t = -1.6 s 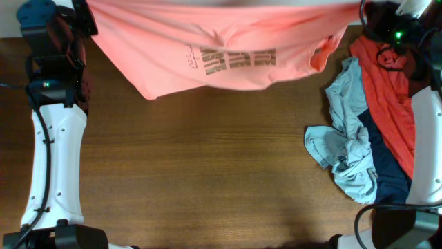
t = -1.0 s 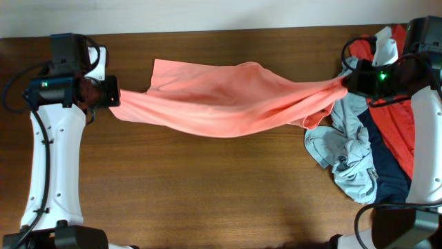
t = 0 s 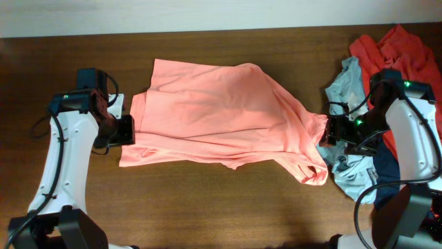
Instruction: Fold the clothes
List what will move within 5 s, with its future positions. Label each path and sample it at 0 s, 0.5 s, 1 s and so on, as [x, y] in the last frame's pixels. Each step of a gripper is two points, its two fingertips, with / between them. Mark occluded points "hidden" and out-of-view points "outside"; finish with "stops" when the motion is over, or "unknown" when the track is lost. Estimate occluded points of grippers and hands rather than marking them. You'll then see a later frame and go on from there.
pink t-shirt: [222, 120] [222, 120] [222, 120] [222, 120] [217, 118] [212, 116] [209, 114] [209, 114] [212, 108] [214, 104] [213, 104]
robot's left gripper: [114, 142]/[134, 139] [127, 71]/[149, 71] [146, 66]/[166, 69] [157, 65]/[166, 67] [148, 67]/[148, 67] [132, 60]/[132, 60] [132, 66]/[132, 66] [132, 67]/[132, 67] [132, 67]/[132, 67] [132, 66]/[132, 66] [107, 67]/[141, 69]
robot's right gripper: [320, 144]/[344, 151] [320, 129]/[344, 136] [311, 125]/[335, 130] [310, 125]/[333, 130] [310, 123]/[332, 129] [302, 86]/[323, 88] [293, 90]/[311, 93] [298, 106]/[305, 107] [305, 80]/[305, 80] [309, 58]/[321, 61] [313, 74]/[342, 85]

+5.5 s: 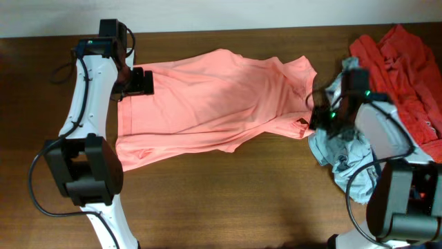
robot's left gripper: [116, 96]/[149, 93] [117, 92]/[150, 88] [117, 92]/[150, 88] [117, 92]/[150, 88] [117, 92]/[150, 88] [119, 108]/[152, 104] [121, 131]/[151, 125] [124, 156]/[152, 150] [129, 145]/[137, 143] [121, 151]/[136, 148] [128, 149]/[128, 149]
robot's right gripper: [310, 125]/[332, 132] [296, 127]/[313, 129] [304, 127]/[316, 129] [309, 131]/[311, 131] [316, 136]/[316, 136] [308, 136]/[332, 142] [314, 136]/[338, 143] [312, 135]/[336, 142] [312, 135]/[336, 142] [311, 135]/[335, 141] [310, 132]/[330, 137]

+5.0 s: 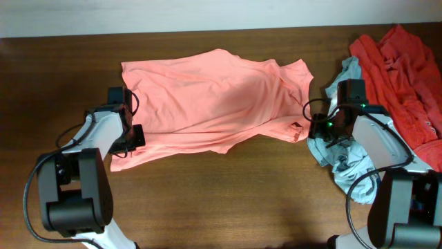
pink t-shirt: [209, 104] [209, 104] [211, 105] [216, 107] [218, 102] stops
robot's left gripper: [128, 149]/[128, 149] [127, 143]/[127, 143] [126, 139]/[126, 139] [121, 126]/[121, 126] [121, 113]/[121, 113] [124, 102]/[124, 102] [127, 99]/[127, 99] [130, 100]/[130, 100] [114, 97]/[143, 92] [104, 43]/[137, 44] [122, 58]/[149, 62]
robot's right gripper: [310, 132]/[331, 138] [304, 125]/[320, 128] [310, 133]/[310, 133] [337, 135]/[338, 135] [337, 129]/[338, 130] [327, 122]/[327, 122] [324, 122]/[324, 122] [323, 118]/[324, 118] [314, 111]/[339, 121] [317, 76]/[344, 81] [311, 82]/[339, 86]

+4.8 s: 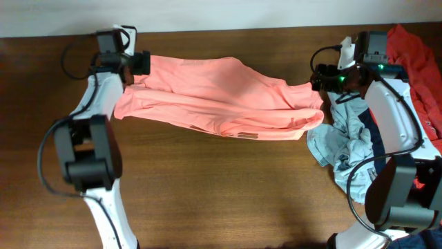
robot's left gripper: [117, 56]/[146, 59] [124, 50]/[147, 53] [132, 59]/[147, 60] [141, 61]/[141, 61] [135, 46]/[135, 46] [136, 53]/[136, 53] [136, 53]/[136, 53] [136, 53]/[136, 53] [131, 51]/[131, 51] [128, 51]/[128, 51] [127, 63]/[127, 63]
robot's right gripper: [311, 80]/[339, 85] [311, 82]/[339, 86] [311, 83]/[339, 87] [311, 83]/[339, 88] [314, 76]/[337, 79] [293, 80]/[311, 83] [299, 83]/[316, 86] [306, 85]/[307, 85] [309, 72]/[309, 72] [319, 80]/[319, 80] [319, 92]/[319, 92]

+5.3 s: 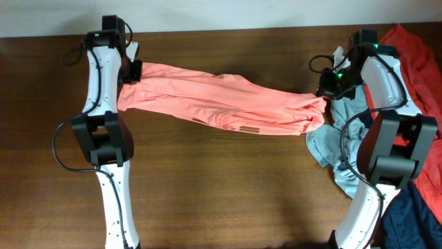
pink t-shirt: [220, 101] [220, 102] [221, 102] [221, 102] [221, 102] [211, 101] [211, 101] [228, 104] [239, 107] [248, 110] [252, 110]
robot's left gripper: [132, 83]/[132, 83] [108, 85]/[138, 87] [116, 65]/[144, 68] [120, 87]/[142, 88] [140, 92]/[140, 92] [124, 93]/[125, 93] [131, 77]/[131, 77] [187, 78]/[188, 78] [217, 86]/[217, 86] [234, 93]/[237, 95] [227, 80]/[248, 97]
robot's right gripper: [318, 95]/[318, 95] [311, 96]/[325, 101] [305, 96]/[329, 105] [305, 96]/[328, 105] [305, 96]/[328, 105] [303, 97]/[327, 106] stops

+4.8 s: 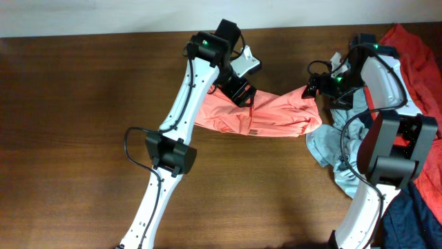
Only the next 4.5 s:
pink t-shirt: [254, 111] [249, 108] [252, 108] [255, 109] [254, 108] [246, 105] [231, 102] [218, 104] stops
robot's left gripper: [232, 88]/[252, 104] [187, 47]/[213, 61] [153, 43]/[183, 54] [146, 43]/[177, 53] [143, 42]/[174, 51] [106, 45]/[138, 48] [101, 45]/[134, 48] [94, 47]/[127, 49] [97, 47]/[129, 48] [170, 62]/[188, 74]
robot's right gripper: [303, 97]/[326, 106] [308, 103]/[328, 110] [302, 115]/[305, 116] [320, 117]/[321, 117] [306, 95]/[306, 95] [267, 77]/[267, 77] [226, 62]/[227, 62] [180, 96]/[181, 96] [166, 100]/[189, 91] [246, 53]/[273, 55]

